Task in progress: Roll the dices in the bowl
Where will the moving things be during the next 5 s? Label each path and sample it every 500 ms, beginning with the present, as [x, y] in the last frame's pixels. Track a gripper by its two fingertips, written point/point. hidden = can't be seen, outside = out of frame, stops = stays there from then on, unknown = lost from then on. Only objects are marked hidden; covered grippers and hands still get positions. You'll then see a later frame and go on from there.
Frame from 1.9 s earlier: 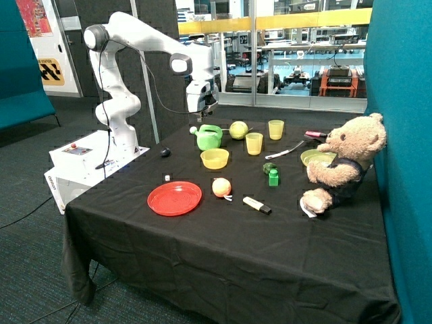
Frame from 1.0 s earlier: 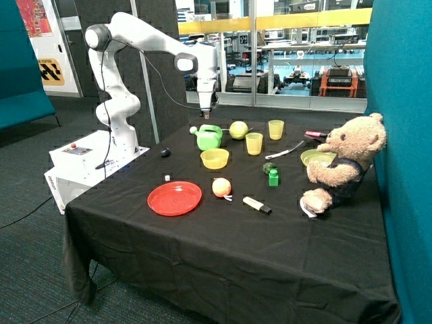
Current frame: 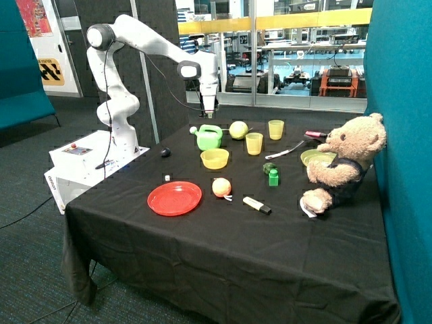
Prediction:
gripper: [211, 118]/[211, 117] [212, 123]/[212, 122] [211, 128]/[212, 126] [210, 130]/[211, 127] [210, 133]/[211, 129] [210, 133]/[211, 130] [212, 134]/[212, 131] [213, 136]/[213, 133] [214, 138]/[214, 135] stops

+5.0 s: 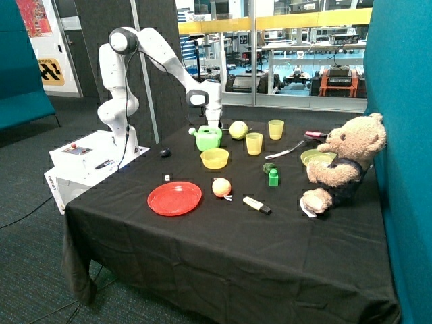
gripper: [216, 139]/[216, 136] [216, 139]/[216, 137] [217, 138]/[217, 137] [217, 134]/[217, 133] [218, 123]/[218, 122] [219, 116]/[219, 115] [217, 118]/[217, 117] [215, 122]/[216, 121] [215, 128]/[216, 127] stops

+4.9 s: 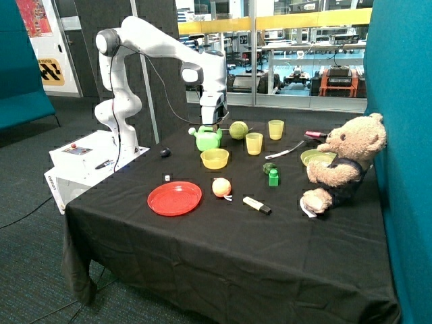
gripper: [216, 131]/[217, 129] [217, 132]/[218, 130] [215, 135]/[218, 131] [207, 137]/[211, 132] [195, 138]/[198, 134] [187, 139]/[188, 136] [182, 147]/[183, 143] [176, 155]/[177, 151] [172, 163]/[174, 158] [170, 169]/[172, 164] [166, 174]/[169, 169]

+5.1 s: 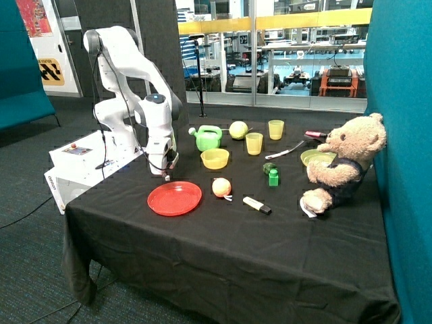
small white die: [167, 178] [167, 178] [167, 178] [167, 178] [167, 178] [167, 178] [167, 178] [169, 178] [170, 167] [175, 150] [187, 137]
gripper: [165, 175]/[168, 170] [166, 177]/[169, 171] [166, 177]/[169, 172] [166, 179]/[169, 174] [167, 181]/[170, 176] [168, 181]/[170, 177] [168, 180]/[170, 178] [170, 178]/[171, 176] [171, 168]/[172, 166] [176, 151]/[177, 149] [185, 137]/[185, 135]

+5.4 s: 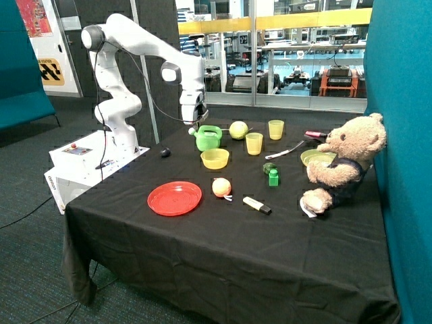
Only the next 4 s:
small white die: [196, 128] [204, 128] [211, 130] [218, 132] [219, 157] stops
gripper: [196, 129]/[197, 127] [205, 130]/[207, 129] [212, 132]/[213, 131] [218, 134]/[220, 133] [218, 135]/[220, 133] [216, 134]/[217, 133] [206, 133]/[210, 130] [194, 130]/[197, 126] [191, 131]/[194, 128]

